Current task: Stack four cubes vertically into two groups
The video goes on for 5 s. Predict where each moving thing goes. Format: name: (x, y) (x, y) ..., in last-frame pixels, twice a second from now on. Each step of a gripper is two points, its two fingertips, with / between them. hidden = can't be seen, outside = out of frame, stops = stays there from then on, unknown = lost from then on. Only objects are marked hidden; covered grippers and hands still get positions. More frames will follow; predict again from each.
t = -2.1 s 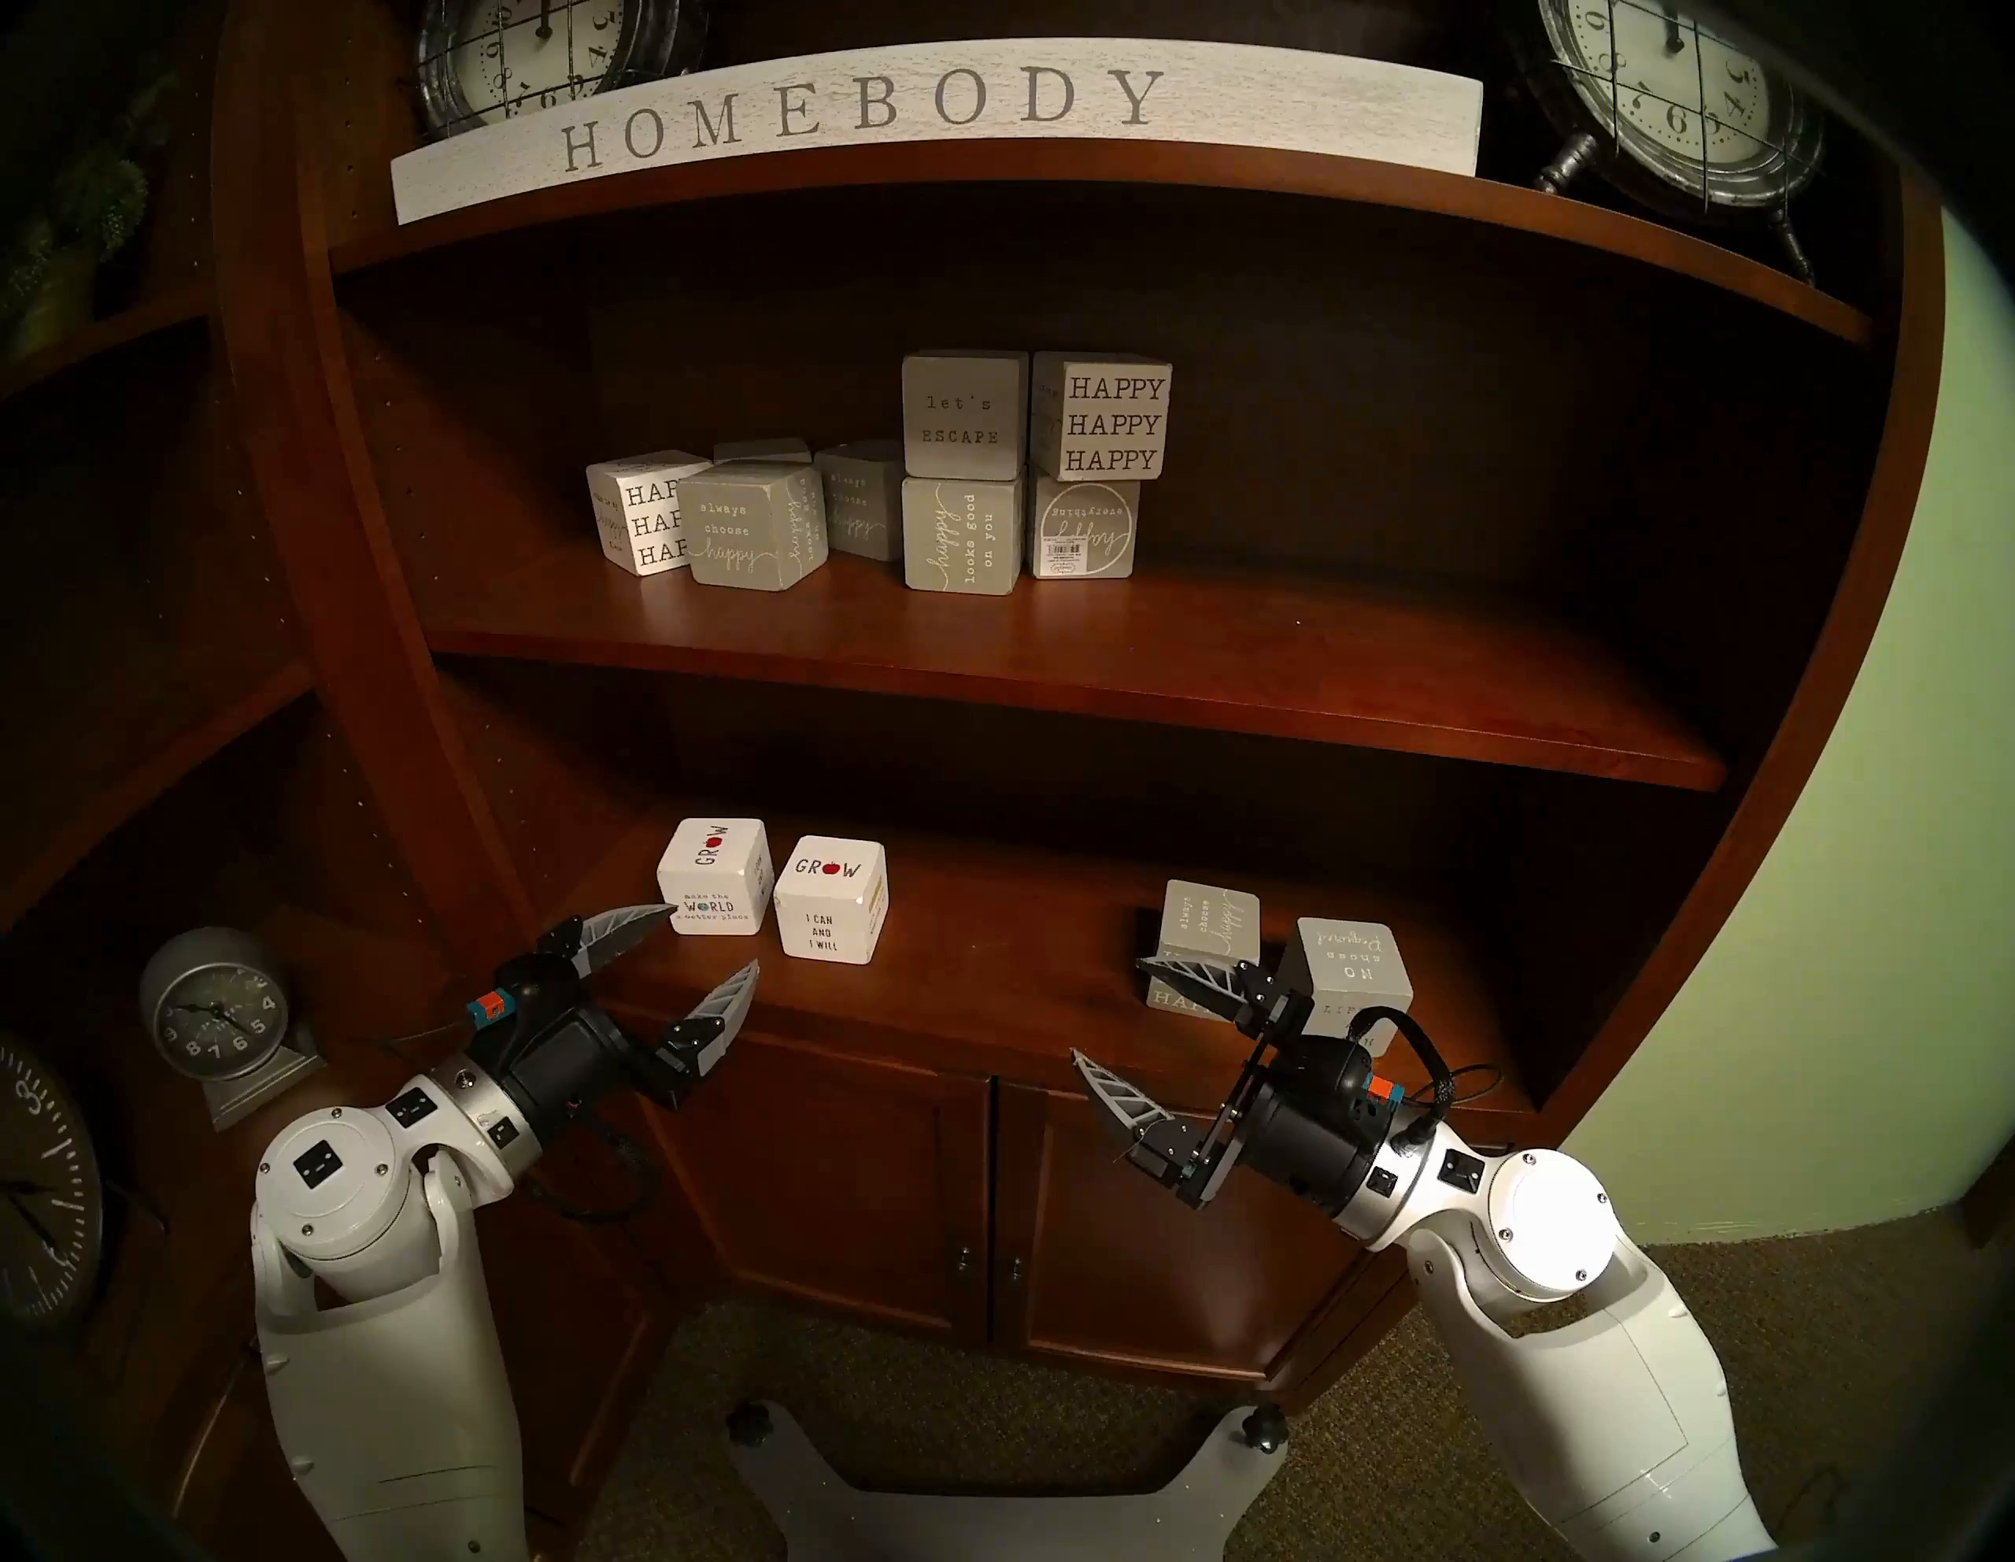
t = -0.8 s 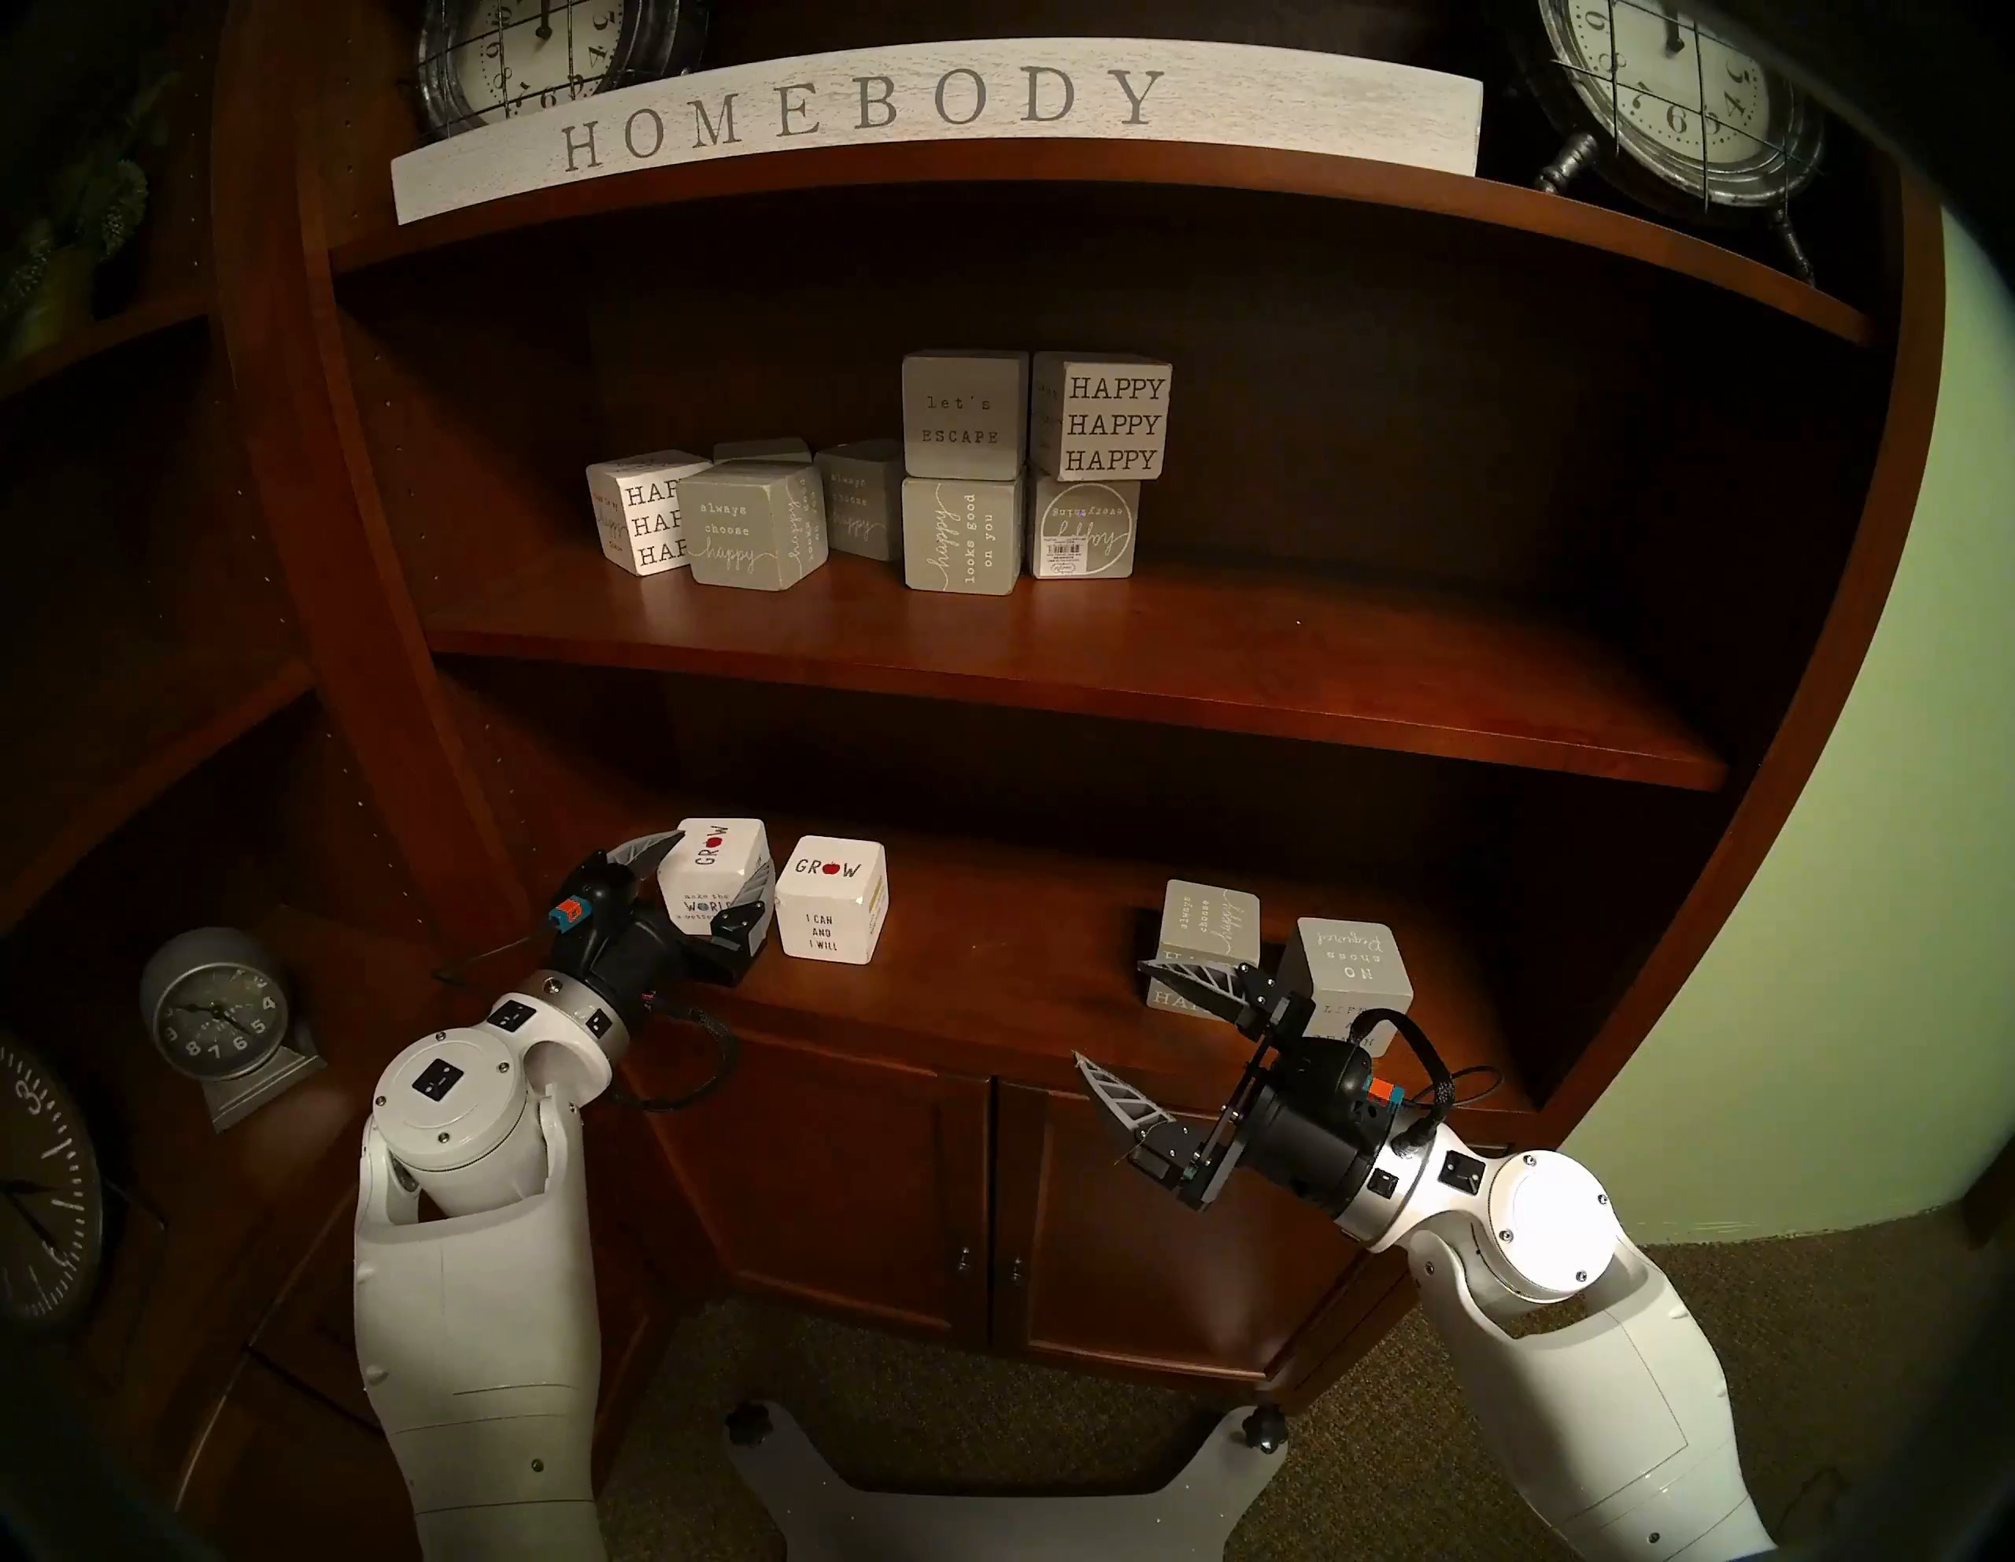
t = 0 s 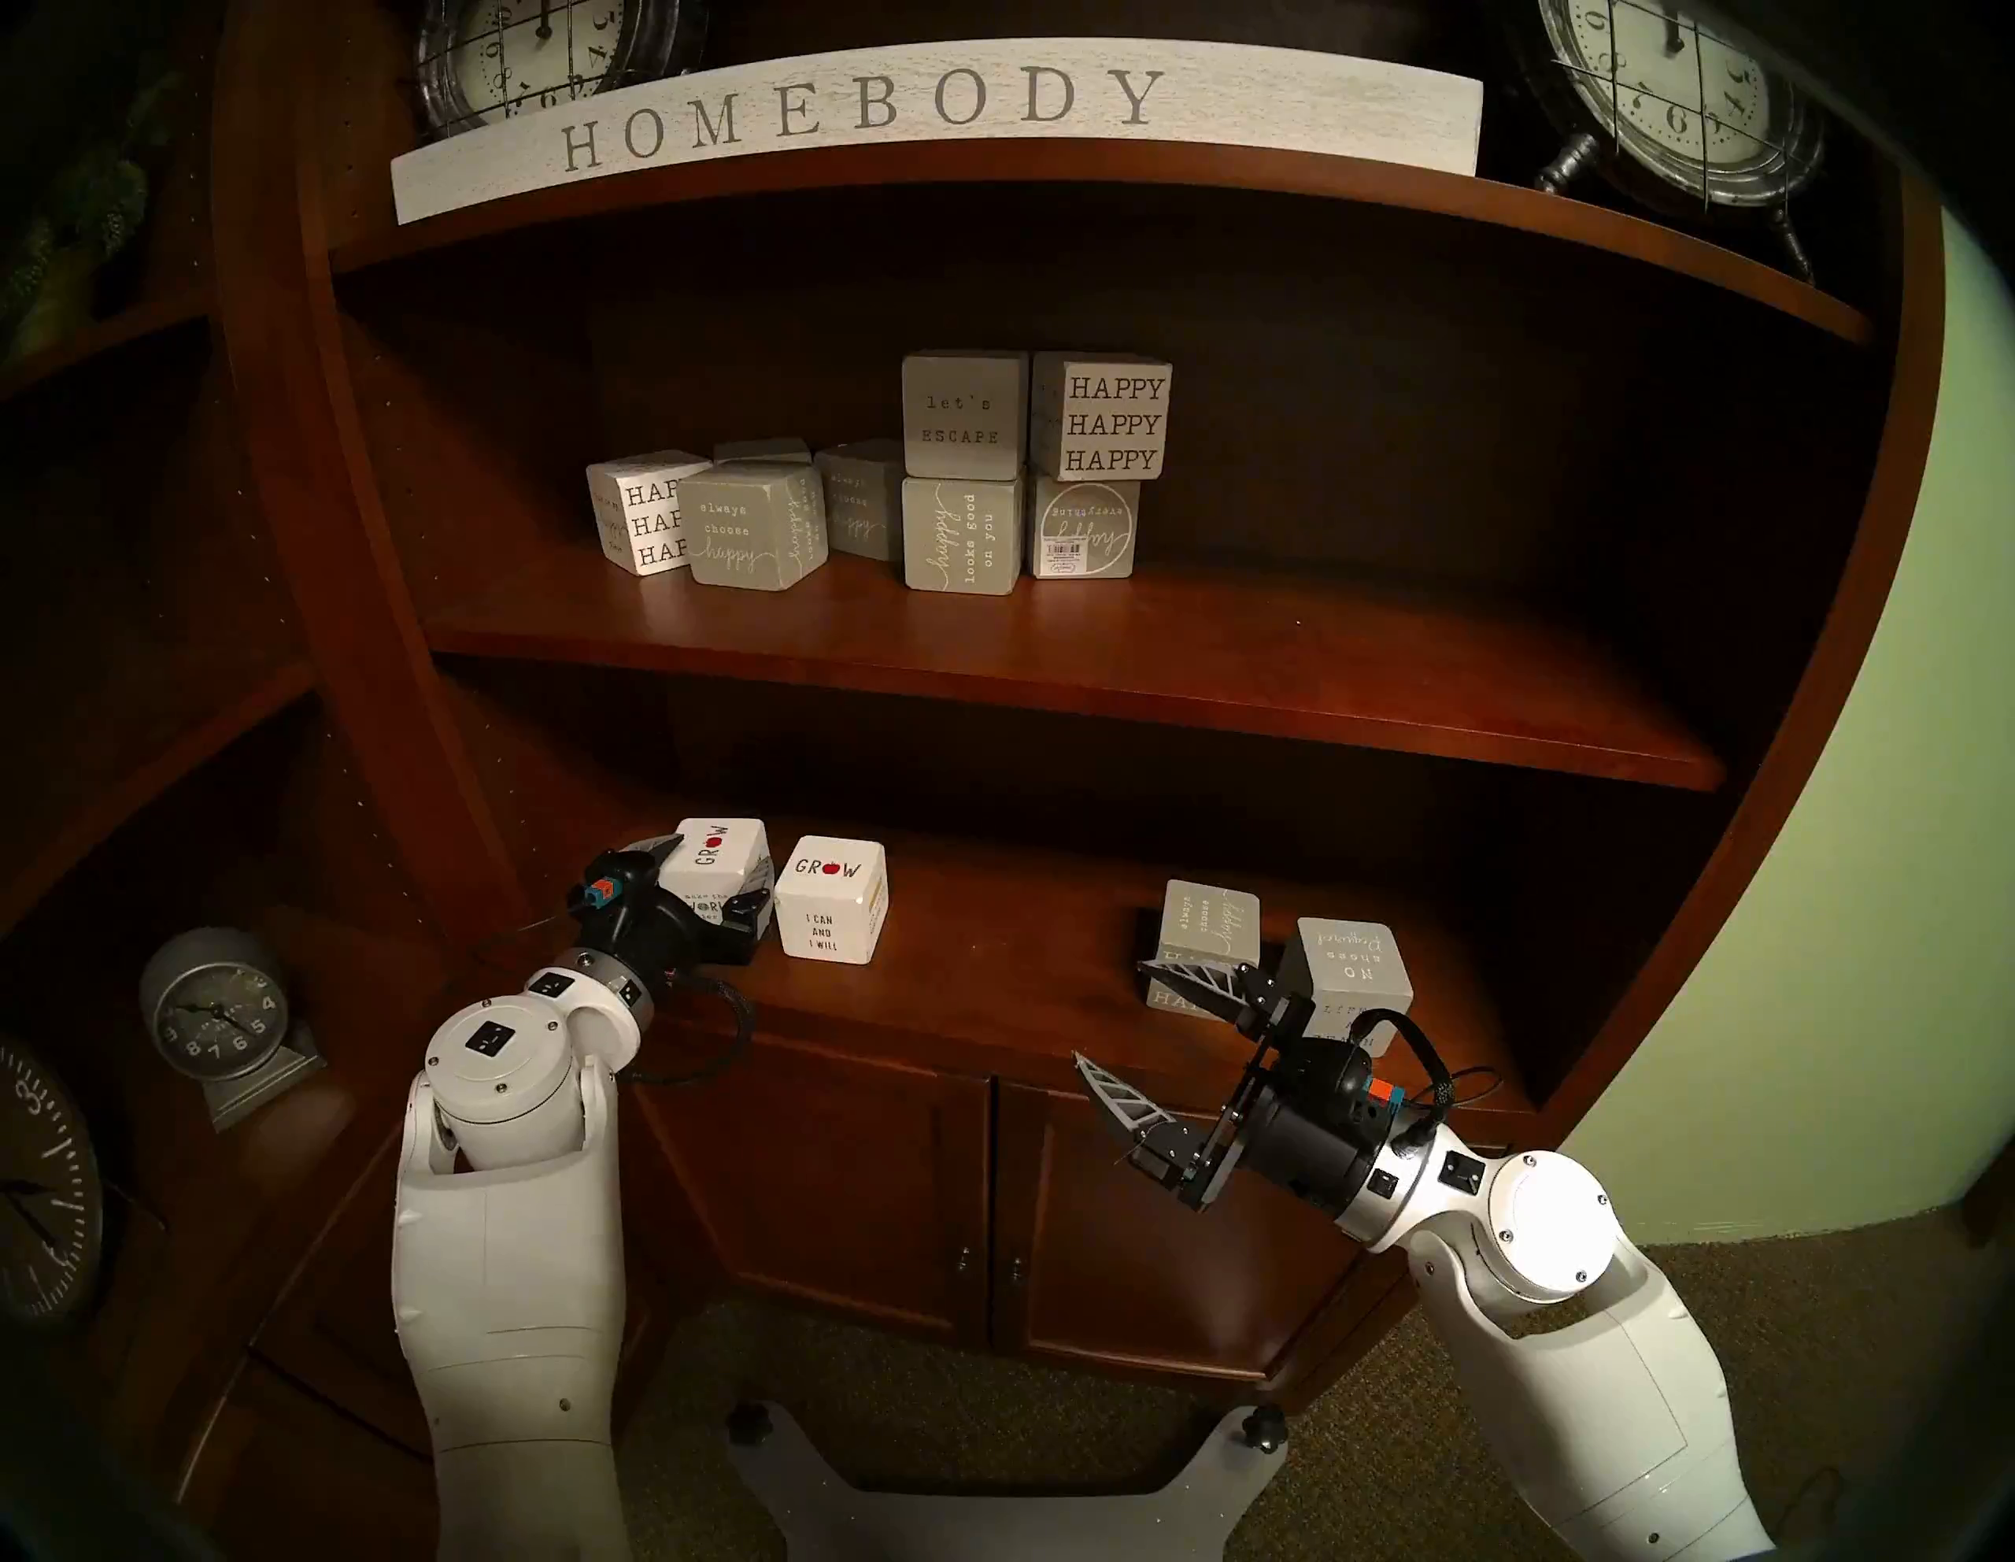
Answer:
white GROW cube: (715, 876) (715, 876) (715, 876) (713, 874) (717, 871) (723, 864) (732, 832) (744, 787) (773, 792) (806, 809) (815, 809)
robot's left gripper: (681, 832)/(767, 853) (674, 828)/(760, 848) (670, 832)/(755, 851) (661, 837)/(747, 853) (671, 848)/(754, 862) (694, 844)/(755, 857) (678, 800)/(740, 816) (697, 746)/(762, 765) (759, 768)/(826, 787) (774, 781)/(843, 800) (783, 783)/(851, 802)

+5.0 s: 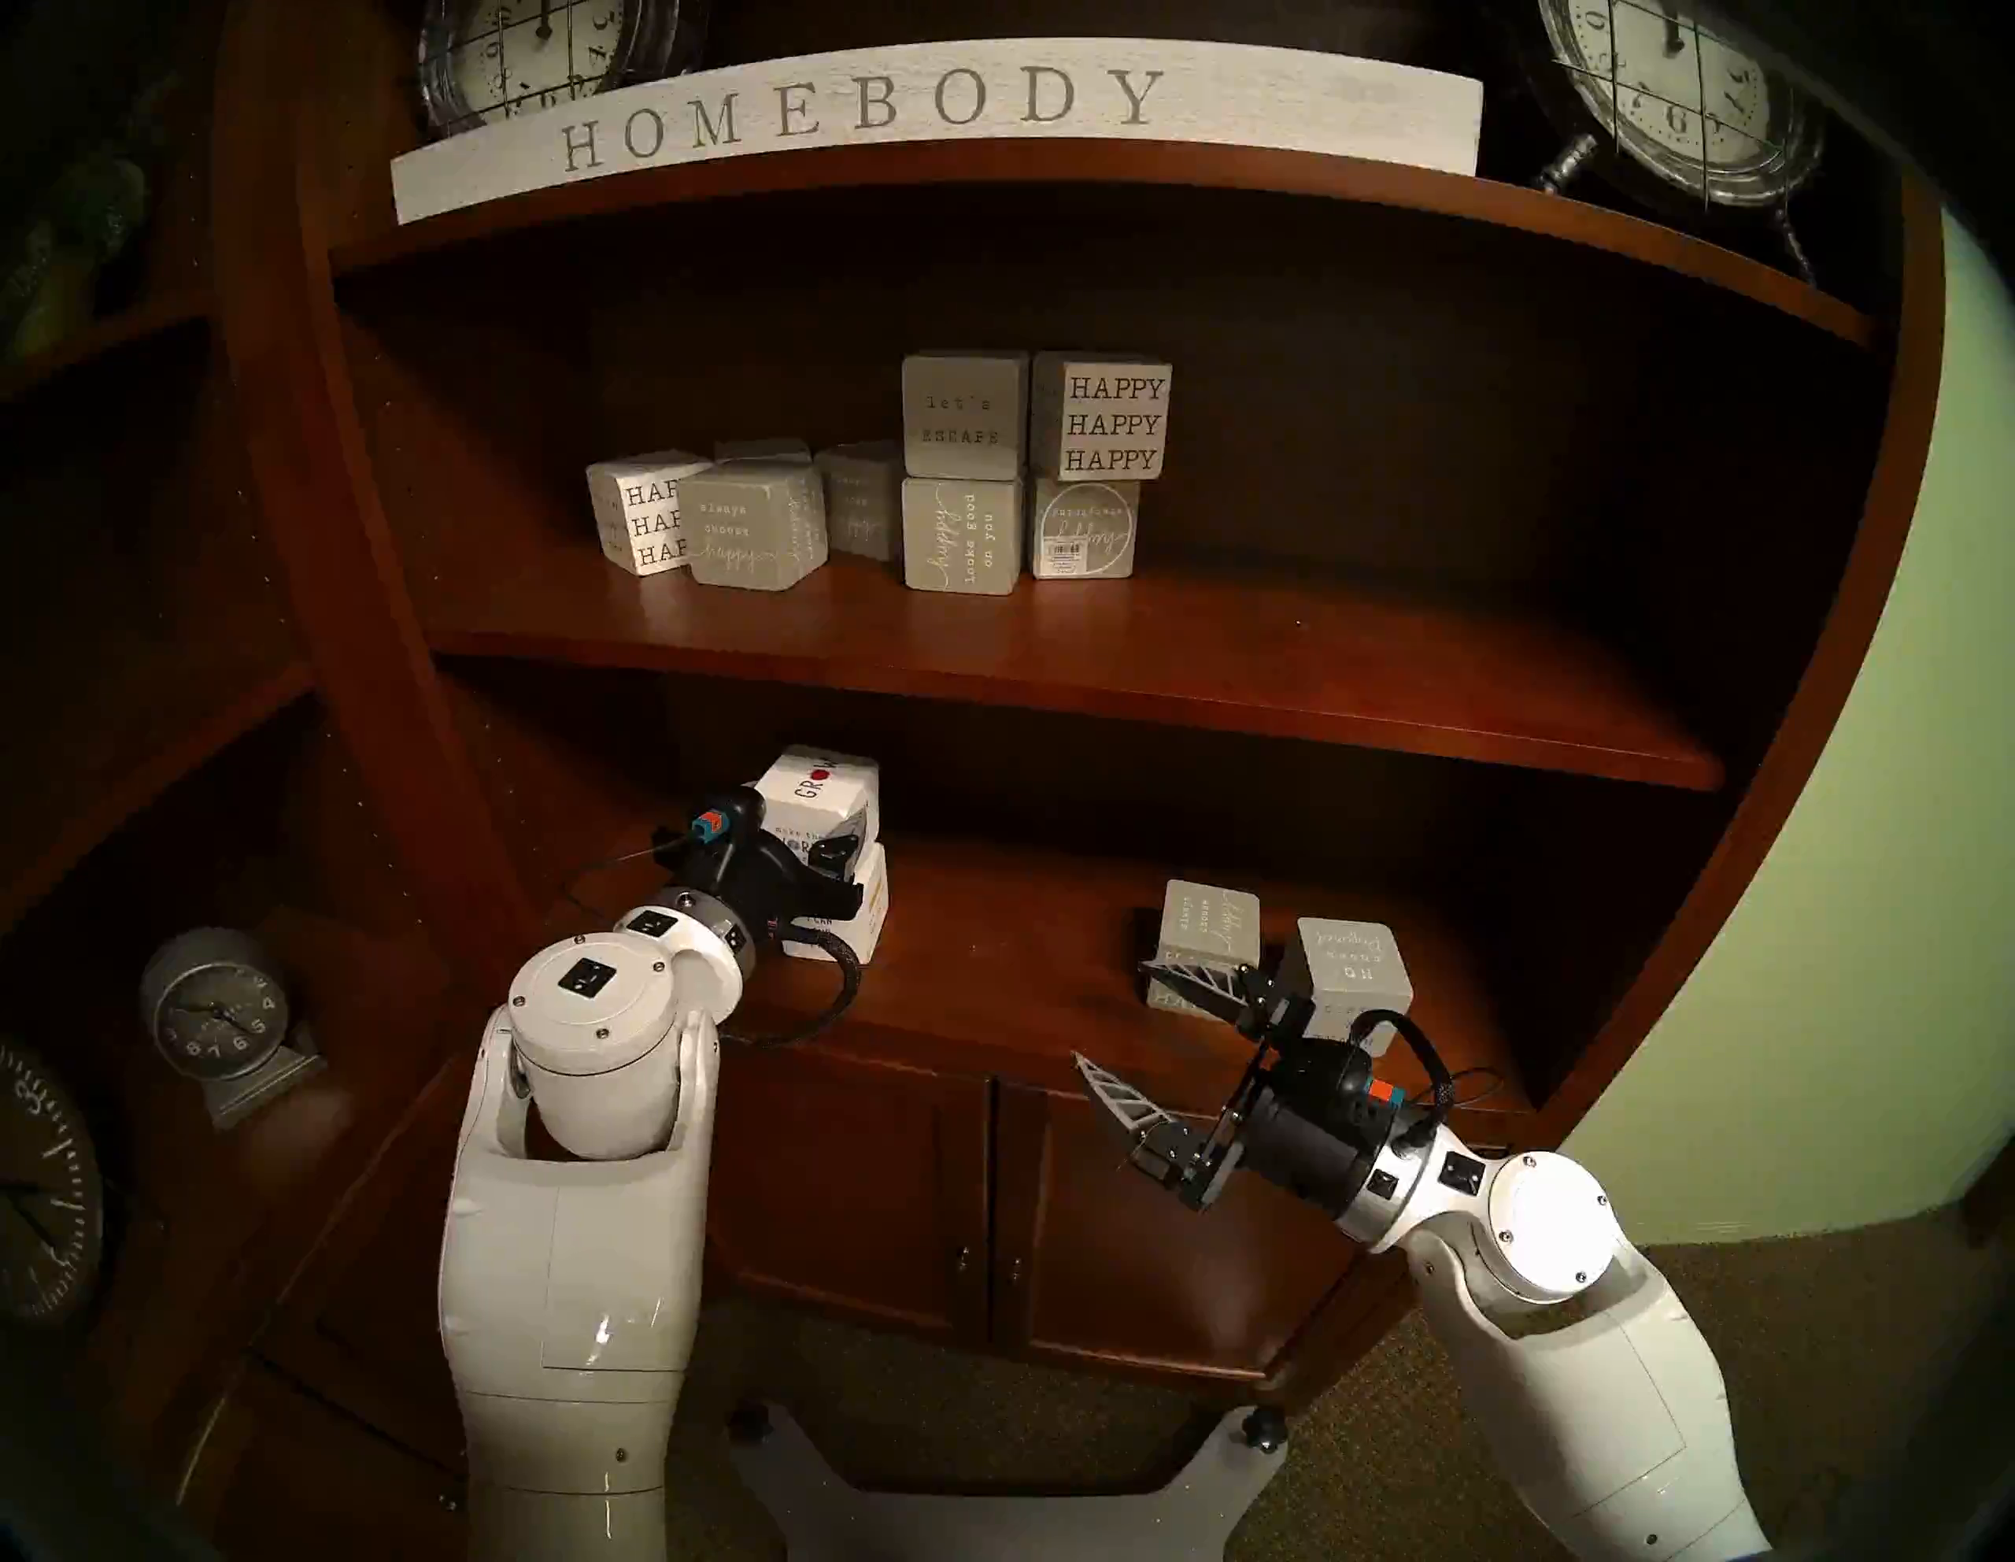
robot's left gripper: (783, 783)/(851, 802) (789, 792)/(856, 809) (793, 795)/(858, 811) (794, 800)/(861, 815) (786, 790)/(872, 809) (789, 771)/(882, 795) (761, 744)/(857, 770) (686, 767)/(786, 805) (619, 876)/(711, 928) (610, 953)/(689, 1023) (611, 950)/(689, 1025)
robot's right gripper: (1137, 964)/(1074, 1053) (1137, 964)/(1074, 1053) (1137, 964)/(1074, 1053) (1137, 964)/(1074, 1053) (1137, 964)/(1074, 1053) (1137, 964)/(1074, 1053) (1137, 964)/(1074, 1053) (1137, 964)/(1074, 1053) (1137, 965)/(1074, 1054) (1166, 958)/(1090, 1044) (1298, 947)/(1200, 1005)

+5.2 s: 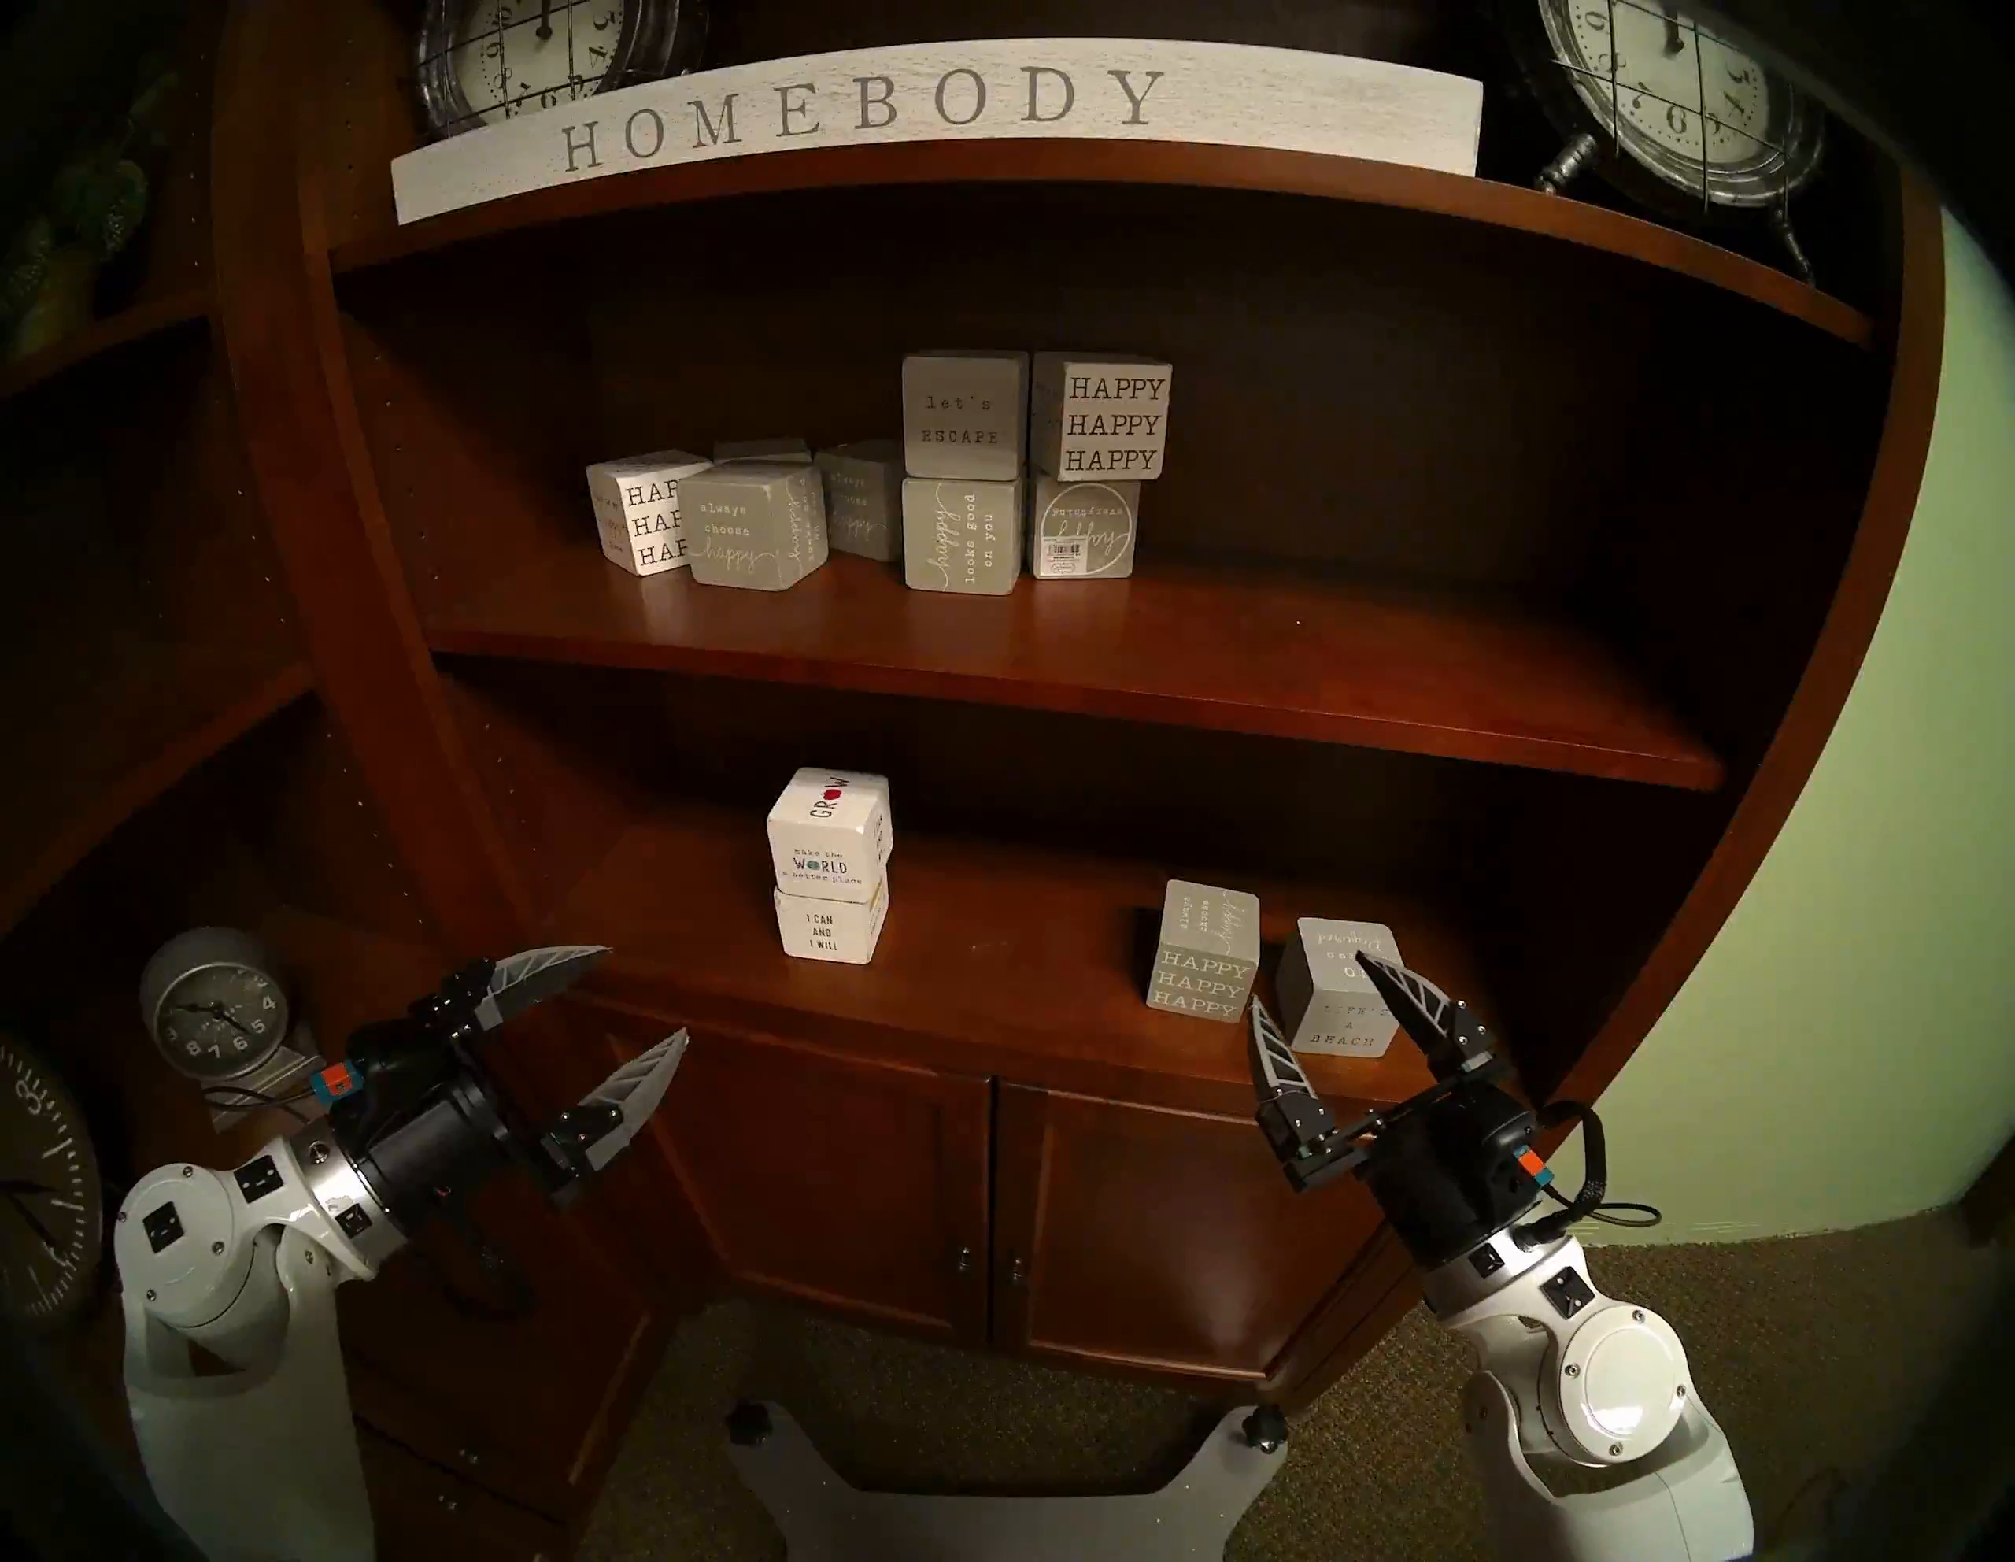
gray cube with lettering: (1341, 986) (1341, 986) (1341, 986) (1341, 986) (1341, 986) (1338, 986) (1338, 983) (1356, 945) (1345, 892) (1294, 879) (1256, 876)
robot's right gripper: (1352, 951)/(1250, 996) (1418, 965)/(1322, 980) (1417, 935)/(1326, 941) (1396, 929)/(1306, 933) (1391, 941)/(1300, 945) (1380, 959)/(1293, 960) (1377, 960)/(1289, 961) (1389, 927)/(1318, 930) (1390, 858)/(1321, 857) (1331, 848)/(1264, 844) (1289, 848)/(1222, 845)

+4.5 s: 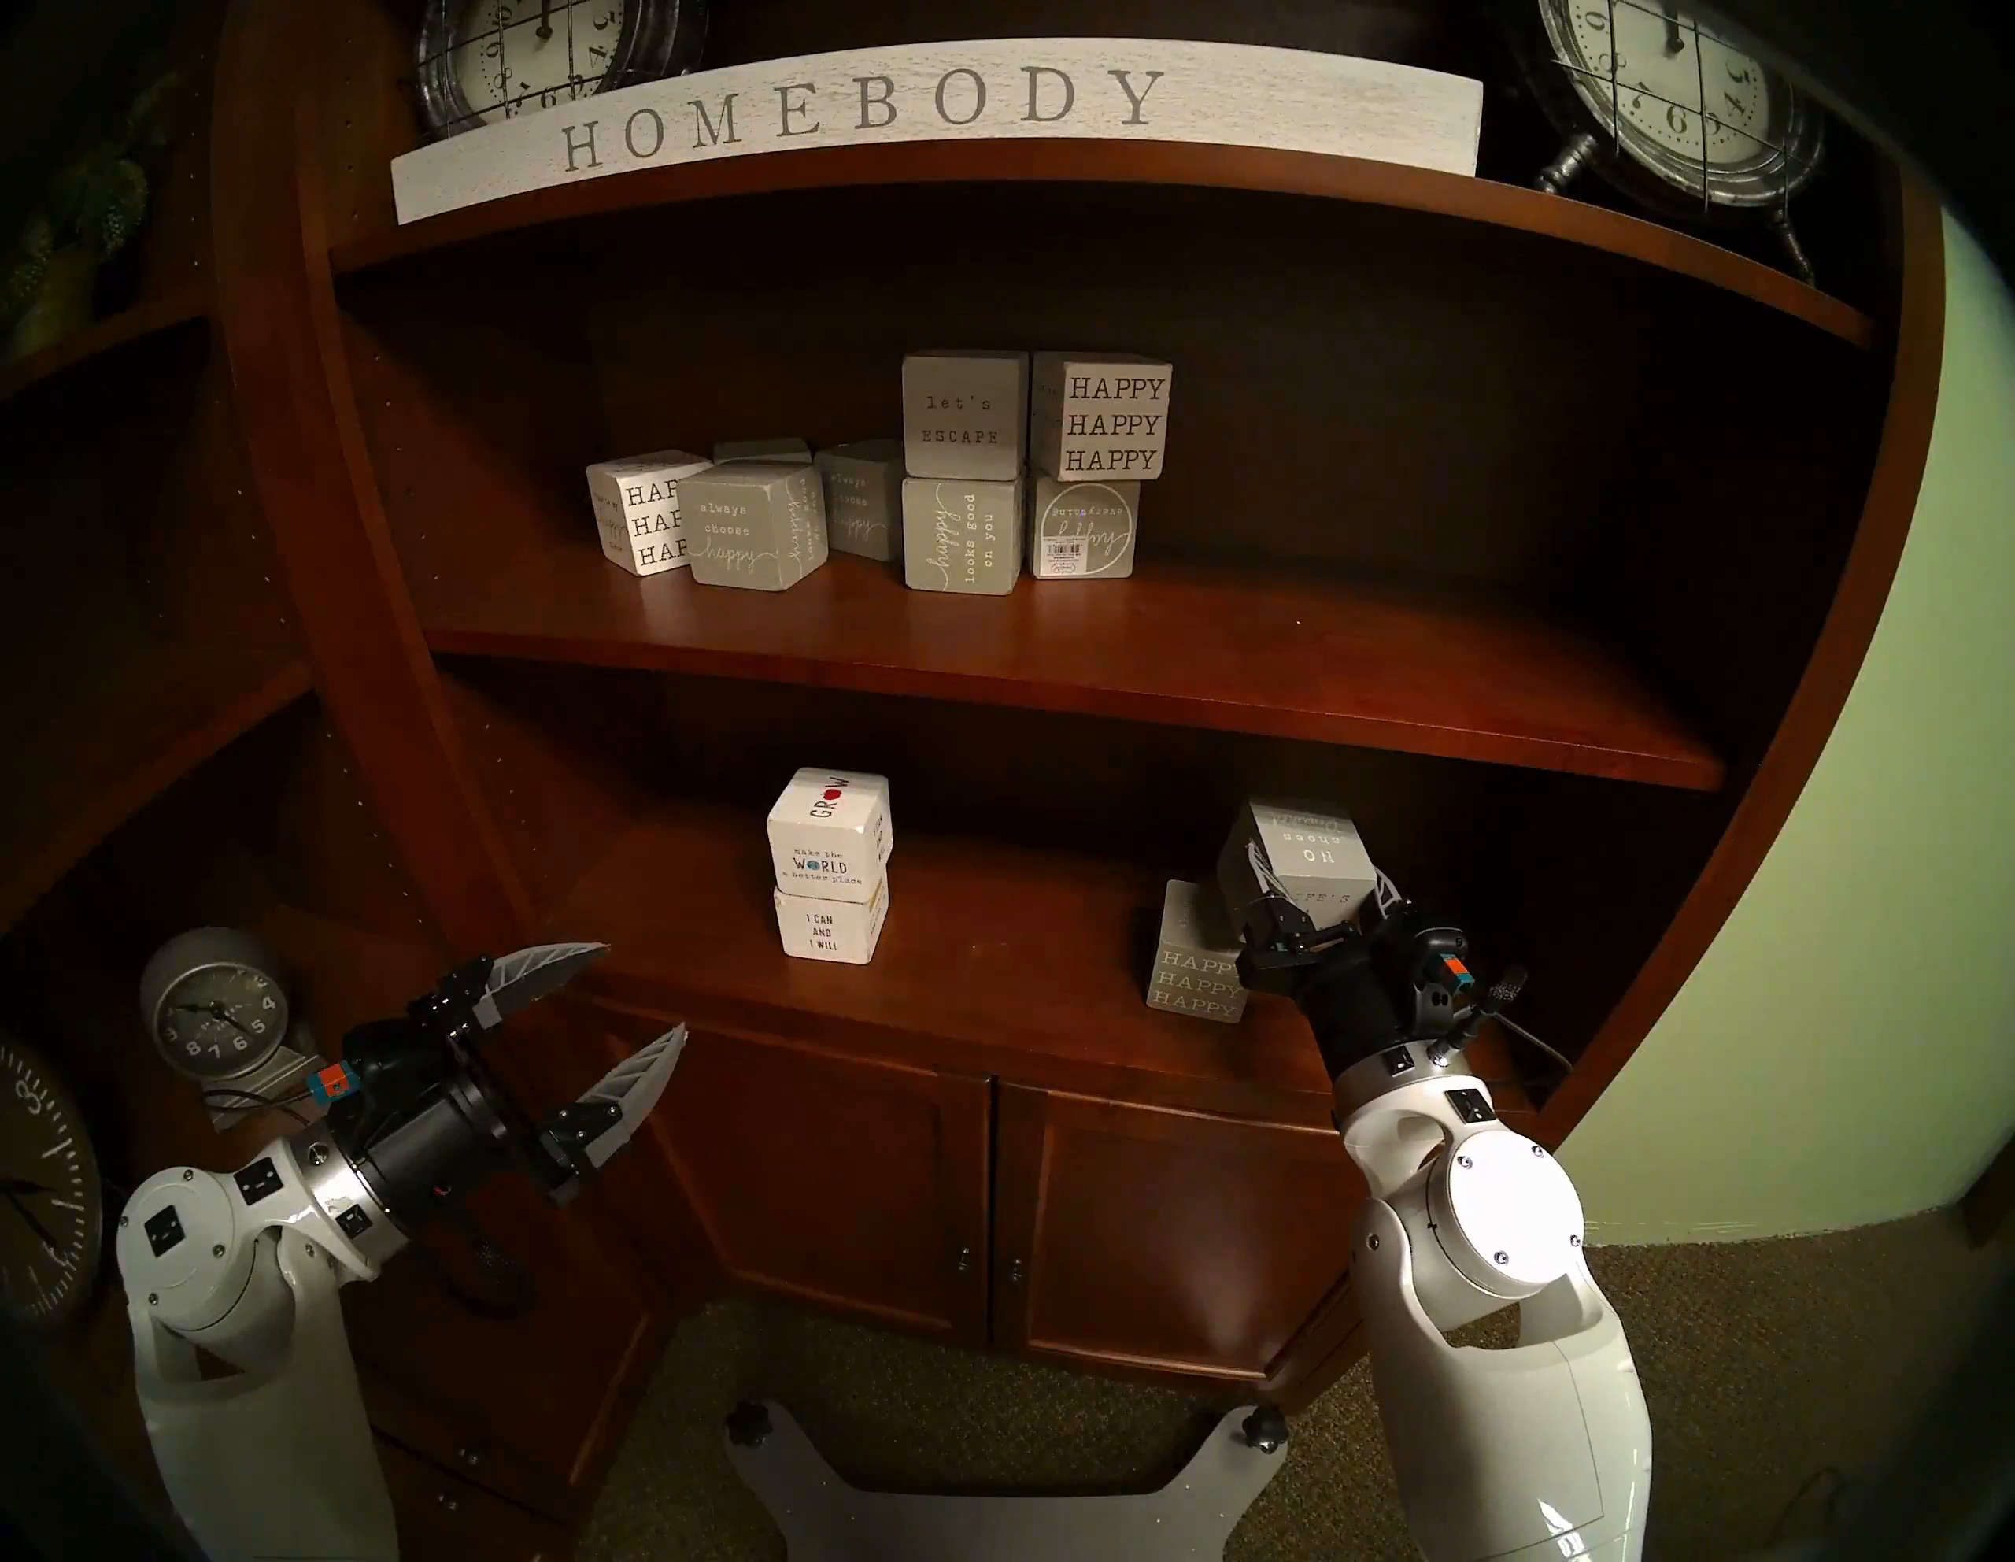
gray cube with lettering: (1294, 879) (1256, 876) (1240, 885) stops
robot's right gripper: (1331, 848)/(1264, 844) (1289, 848)/(1222, 845) (1274, 864)/(1208, 859) (1270, 862)/(1204, 856) (1276, 862)/(1185, 853) (1281, 851)/(1184, 845) (1287, 818)/(1187, 814) (1247, 805)/(1139, 816) (1165, 886)/(1066, 937) (1173, 903)/(1081, 954) (1171, 902)/(1080, 953)

